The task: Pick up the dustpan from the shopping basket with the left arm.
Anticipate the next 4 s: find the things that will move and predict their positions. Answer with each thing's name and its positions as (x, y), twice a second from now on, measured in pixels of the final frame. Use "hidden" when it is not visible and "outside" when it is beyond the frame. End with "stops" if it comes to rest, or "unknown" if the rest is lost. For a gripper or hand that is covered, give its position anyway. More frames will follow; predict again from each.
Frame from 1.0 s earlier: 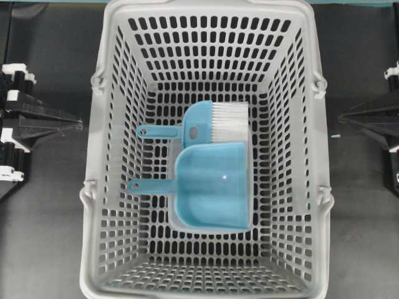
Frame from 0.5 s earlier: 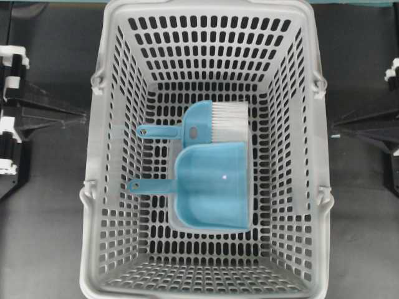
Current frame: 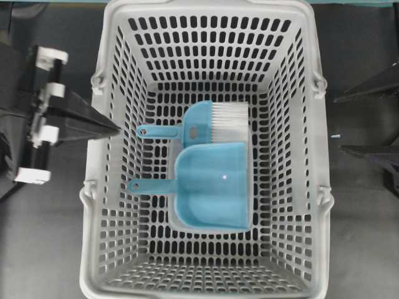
blue dustpan: (201, 186) (201, 186) (201, 186) (204, 179) (211, 164) (212, 143) (209, 130) (208, 132) (207, 135)
robot's left gripper: (110, 131) (139, 151) (156, 178) (163, 187) (175, 182) (160, 137) stops
robot's right gripper: (364, 120) (372, 116) (368, 120) (367, 124) stops

